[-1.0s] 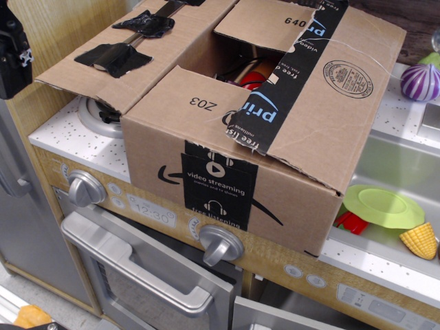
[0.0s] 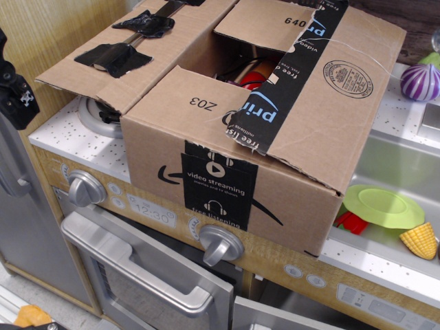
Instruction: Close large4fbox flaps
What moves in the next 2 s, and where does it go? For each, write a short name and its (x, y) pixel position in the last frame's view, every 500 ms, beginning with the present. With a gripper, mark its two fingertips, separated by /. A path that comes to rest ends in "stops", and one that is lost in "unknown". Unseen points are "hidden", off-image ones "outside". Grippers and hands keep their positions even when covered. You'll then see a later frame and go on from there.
cardboard flap with taped rod: (141, 40) (141, 40) (140, 38) (152, 34) (164, 29)
black robot gripper: (26, 123)/(30, 120) (39, 117)/(43, 112) (58, 112)/(63, 105) (79, 99)/(84, 92) (100, 86)/(106, 78)

